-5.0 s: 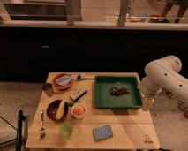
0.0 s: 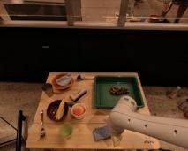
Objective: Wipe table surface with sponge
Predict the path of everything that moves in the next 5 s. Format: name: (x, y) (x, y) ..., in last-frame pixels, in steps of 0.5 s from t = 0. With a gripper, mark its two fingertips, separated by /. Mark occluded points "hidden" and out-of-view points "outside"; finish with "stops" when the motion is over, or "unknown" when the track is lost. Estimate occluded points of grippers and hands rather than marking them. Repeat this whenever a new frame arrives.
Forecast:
robot's right gripper: (115, 143)/(105, 120) (115, 144)/(105, 121) (115, 144)/(105, 122) (115, 145)/(106, 123) (116, 146)/(107, 124) (113, 144)/(104, 122) (111, 142)/(103, 121) (109, 142)/(100, 121) (107, 140)/(100, 124) (105, 134)/(104, 130) (106, 133)/(105, 132)

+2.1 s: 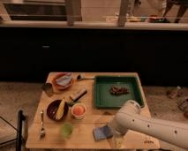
blue sponge: (103, 133) (103, 133) (103, 133) (103, 133) (103, 133) (103, 133) (104, 133) (105, 132) (107, 131) (108, 129) (106, 128)
robot's right gripper: (116, 146)/(107, 124) (113, 144)/(104, 122) (111, 142)/(102, 121) (108, 142)/(100, 121) (106, 138)/(101, 125) (105, 133)/(105, 131) (106, 133)/(106, 132) (108, 131)/(107, 130) (109, 130)/(109, 128) (110, 128)/(110, 127) (109, 126)/(109, 125)

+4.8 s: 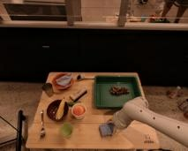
blue sponge: (108, 129) (102, 128) (100, 132) (107, 131) (105, 127) (99, 129) (105, 132) (110, 125) (102, 123) (100, 131) (103, 131)
robot's right gripper: (111, 128)/(110, 127) (104, 126)/(103, 124) (101, 131)/(100, 130) (111, 132)/(110, 131) (109, 124)/(108, 123) (99, 127)/(98, 126) (106, 130)/(105, 129) (114, 123)/(113, 122) (105, 120)/(104, 119) (102, 128)/(101, 127) (110, 132)/(109, 131)

